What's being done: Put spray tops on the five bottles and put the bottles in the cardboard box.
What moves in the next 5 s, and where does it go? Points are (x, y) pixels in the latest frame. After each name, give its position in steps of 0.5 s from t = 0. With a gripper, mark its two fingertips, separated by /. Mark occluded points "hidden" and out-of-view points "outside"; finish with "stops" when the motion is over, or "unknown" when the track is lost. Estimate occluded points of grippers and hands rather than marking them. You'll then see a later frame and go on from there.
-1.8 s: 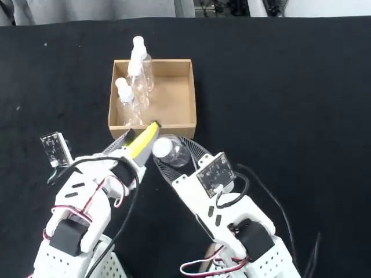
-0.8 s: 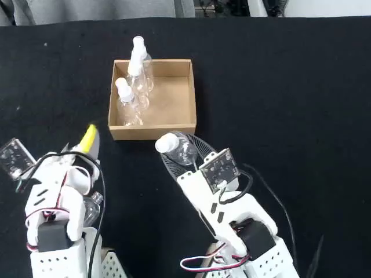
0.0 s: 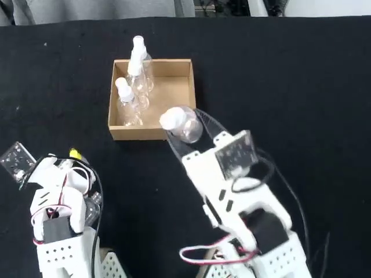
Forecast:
clear bottle with white spray top: (182, 124) (178, 101) (174, 78) (177, 63) (175, 63) (174, 61) (176, 61) (180, 63) (180, 65) stops
left gripper: (73, 149)/(70, 156) (73, 150)/(69, 157) (72, 150)/(69, 157) (70, 150)/(67, 157) (68, 151)/(65, 158) (68, 151)/(65, 158) (68, 151)/(65, 158) (68, 151)/(65, 158) (68, 151)/(65, 158) (68, 151)/(65, 158) (63, 152)/(60, 159)
right gripper: (166, 131)/(194, 109) (163, 108)/(191, 91) (161, 86)/(188, 72) (164, 67)/(190, 61) (163, 64)/(189, 60) (162, 62)/(188, 58) (164, 65)/(191, 60) (167, 68)/(196, 63) (170, 72)/(198, 67) (173, 76)/(201, 72) (179, 83)/(206, 79)

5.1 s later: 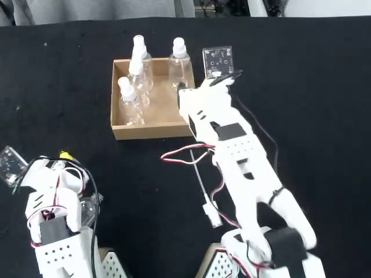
clear uncapped bottle: (79, 217) (79, 217) (79, 217) (79, 217) (79, 217) (79, 217) (80, 219) (81, 218) (80, 213) (82, 208) (82, 207)
left gripper: (63, 152)/(59, 159) (60, 159)/(48, 166) (57, 166)/(36, 174) (63, 183)/(40, 184) (76, 207)/(53, 197) (85, 223)/(63, 206) (91, 225)/(70, 208) (94, 219)/(75, 205) (100, 198)/(78, 193) (105, 177)/(81, 177) (84, 172)/(61, 172)
right gripper: (180, 84)/(208, 80) (182, 104)/(207, 99) (184, 124)/(207, 117) (185, 133)/(207, 125) (185, 134)/(207, 126) (185, 134)/(207, 127) (185, 134)/(207, 127) (185, 135)/(207, 128) (187, 138)/(209, 129) stops

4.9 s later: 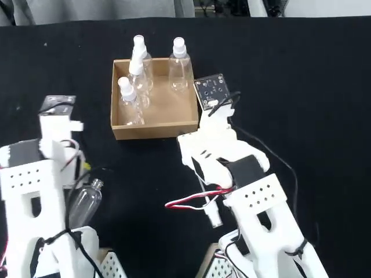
clear uncapped bottle: (82, 207) (82, 207) (83, 207) (87, 205) (105, 196) (123, 187) (126, 185) stops
left gripper: (90, 168)/(67, 169) (59, 187)/(38, 185) (69, 210)/(50, 201) (82, 225)/(64, 211) (103, 212)/(86, 199) (124, 200)/(109, 186) (134, 182)/(111, 175) (140, 177)/(100, 171) (109, 163)/(70, 164) (94, 158)/(56, 161) (86, 156)/(49, 161)
right gripper: (188, 139)/(210, 130) (188, 139)/(210, 130) (188, 139)/(210, 130) (188, 139)/(211, 130) (192, 138)/(215, 130) (195, 138)/(219, 130) (209, 138)/(233, 132) (209, 141)/(233, 135) (170, 169)/(195, 162) (136, 188)/(160, 173) (117, 183)/(144, 181)

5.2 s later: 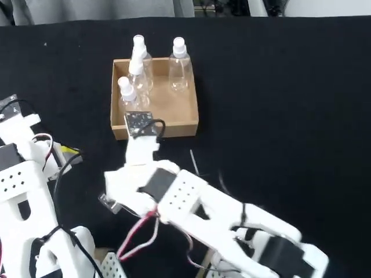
clear uncapped bottle: (126, 185) (128, 185) (129, 185) (137, 182) (134, 182) (134, 182) (147, 182) (165, 175) (194, 152) (223, 136) (249, 128)
left gripper: (82, 155)/(45, 161) (82, 155)/(45, 161) (81, 155)/(44, 161) (81, 155)/(44, 161) (81, 155)/(44, 161) (81, 155)/(44, 161) (81, 155)/(44, 161) (81, 155)/(44, 161) (86, 155)/(49, 160) (108, 159)/(71, 163) (140, 167)/(102, 169)
right gripper: (113, 177)/(142, 185) (115, 177)/(142, 186) (117, 177)/(142, 186) (125, 175)/(148, 185) (123, 175)/(147, 183) (122, 177)/(146, 177) (134, 180)/(158, 173) (151, 175)/(176, 166) (181, 154)/(207, 148) (210, 136)/(236, 137) (236, 126)/(262, 133)

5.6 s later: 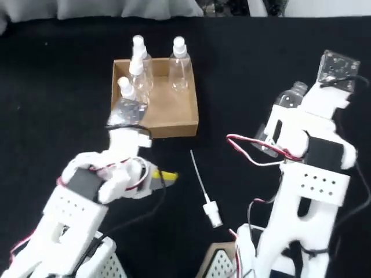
clear uncapped bottle: (280, 119) (281, 119) (280, 118) (280, 118) (280, 118) (280, 118) (280, 118) (282, 113) (281, 113) (307, 113) (323, 112)
white spray top with tube: (208, 201) (208, 201) (208, 201) (201, 203) (196, 208) (194, 213) (192, 218) stops
left gripper: (178, 177)/(139, 177) (199, 177)/(162, 177) (206, 167)/(180, 169) (156, 186)/(183, 181) (127, 197)/(166, 190) (122, 196)/(147, 193) (121, 193)/(130, 193) (123, 175)/(130, 177) (128, 168)/(134, 170) (144, 158)/(142, 159) (175, 158)/(166, 158)
right gripper: (268, 115)/(292, 129) (268, 114)/(292, 128) (268, 114)/(292, 127) (268, 114)/(292, 127) (268, 114)/(292, 127) (268, 114)/(292, 127) (268, 114)/(292, 127) (270, 109)/(293, 123) (268, 109)/(292, 123) (296, 106)/(317, 124) (312, 105)/(331, 124)

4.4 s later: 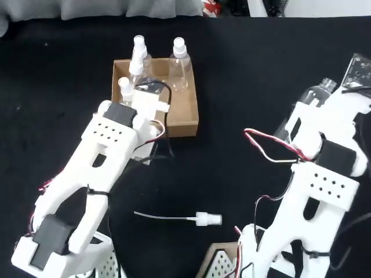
clear uncapped bottle: (304, 113) (320, 111) (333, 115) stops
left gripper: (138, 159)/(137, 160) (169, 155)/(161, 155) (197, 168)/(185, 167) (197, 187)/(185, 181) (205, 201)/(193, 191) (211, 216)/(200, 202) (215, 226)/(206, 209) (213, 217)/(206, 205) (212, 209)/(206, 200) (206, 204)/(202, 197) (205, 202)/(201, 195)
right gripper: (292, 107)/(314, 124) (309, 104)/(329, 123) (322, 107)/(340, 127) stops

